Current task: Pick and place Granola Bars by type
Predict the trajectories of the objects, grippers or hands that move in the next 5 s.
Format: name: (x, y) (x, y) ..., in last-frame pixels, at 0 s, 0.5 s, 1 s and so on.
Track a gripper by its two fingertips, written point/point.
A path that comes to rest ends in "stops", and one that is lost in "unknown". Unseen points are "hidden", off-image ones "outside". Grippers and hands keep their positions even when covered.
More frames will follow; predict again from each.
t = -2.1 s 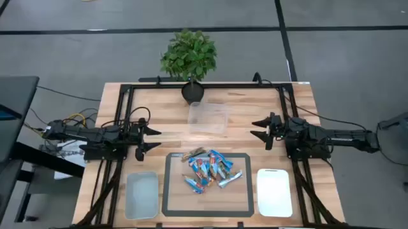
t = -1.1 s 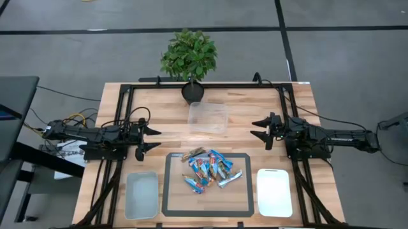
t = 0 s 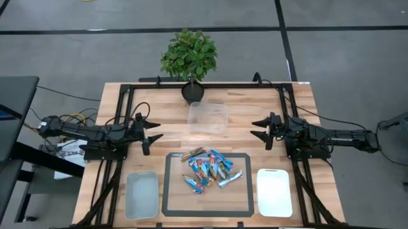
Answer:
brown granola bar: (193, 154) (193, 154) (193, 154) (194, 154) (195, 153) (200, 142) (202, 118) (200, 118) (206, 125) stops
robot's left gripper: (161, 126)/(164, 134) (184, 140)/(184, 150) (194, 148)/(195, 157) (192, 148)/(194, 156) (195, 150)/(196, 153) (202, 142)/(202, 142) (206, 114)/(207, 115) (202, 117)/(202, 117) (202, 115)/(203, 120) (209, 140)/(208, 146) (195, 176)/(192, 182)

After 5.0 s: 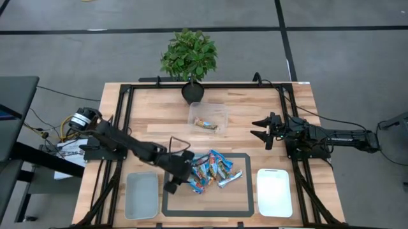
blue granola bar: (193, 184) (193, 184) (194, 184) (193, 184) (188, 187) (164, 199) (146, 195) (145, 197) stops
robot's left gripper: (195, 176)/(192, 182) (192, 180)/(190, 185) (195, 180)/(193, 186) (195, 183)/(194, 183) (187, 184)/(187, 184) (158, 202)/(159, 202) (145, 195)/(145, 195) (142, 194)/(145, 198) (170, 198)/(170, 203) (192, 170)/(190, 176) (201, 164)/(198, 169)

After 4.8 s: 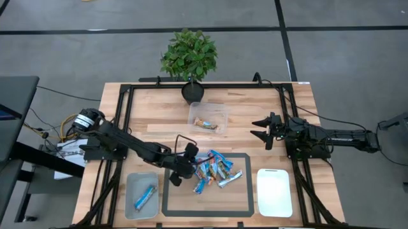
green and red granola bar: (201, 175) (201, 175) (201, 175) (201, 175) (201, 174) (200, 174) hidden hidden hidden hidden (144, 184)
robot's left gripper: (199, 165)/(197, 169) (204, 161)/(201, 166) (205, 165)/(201, 171) (206, 166)/(202, 173) (205, 169)/(204, 171) (204, 169)/(204, 170) (175, 178)/(175, 179) (142, 184)/(142, 185) (143, 185)/(143, 187) (143, 183)/(146, 191) (161, 192)/(161, 199)

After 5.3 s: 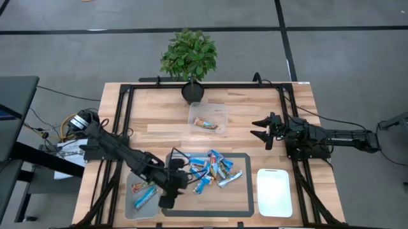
blue and orange granola bar: (213, 167) (213, 167) (213, 167) (213, 167) (213, 167) (213, 167) (215, 169) (216, 172) (215, 179) (193, 204) (160, 209)
robot's left gripper: (186, 185)/(184, 193) (209, 170)/(206, 178) (213, 158)/(209, 163) (211, 153)/(213, 159) (210, 156)/(213, 161) (213, 159)/(216, 164) (215, 157)/(218, 162) (217, 161)/(217, 162) (223, 169)/(223, 170) (194, 208)/(194, 208) (167, 203)/(167, 203)

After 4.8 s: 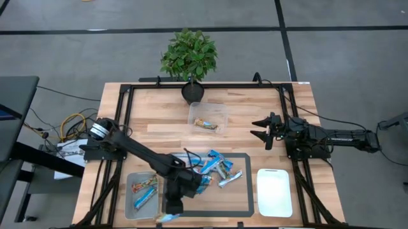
blue and orange granola bar: (168, 218) (149, 197) (146, 190) stops
blue granola bar: (211, 165) (211, 165) (211, 165) (211, 165) (211, 165) (211, 165) (211, 165) (211, 165) (211, 165) (211, 165) (196, 181)
robot's left gripper: (174, 214)/(174, 214) (155, 190)/(155, 191) (147, 187)/(148, 188) (157, 190)/(159, 195) (197, 183)/(196, 189) (213, 163)/(214, 168) (211, 159)/(213, 166) (210, 158)/(213, 168) (211, 159)/(213, 167) (213, 165)/(213, 166) (204, 180)/(204, 182)

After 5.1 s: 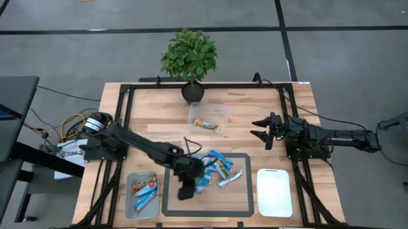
blue granola bar: (193, 184) (147, 199) (142, 191) stops
blue granola bar: (201, 174) (201, 174) (201, 174) (201, 174) (201, 174) (201, 174) (201, 174) (201, 174) (202, 171) (207, 154) (212, 136)
robot's left gripper: (197, 188)/(197, 190) (157, 200)/(158, 201) (146, 188)/(147, 190) (140, 183)/(142, 185) (149, 182)/(152, 188) (191, 183)/(191, 190) (200, 176)/(198, 182) (200, 170)/(199, 176) (199, 168)/(198, 174) (201, 170)/(201, 171) (214, 148)/(214, 149)

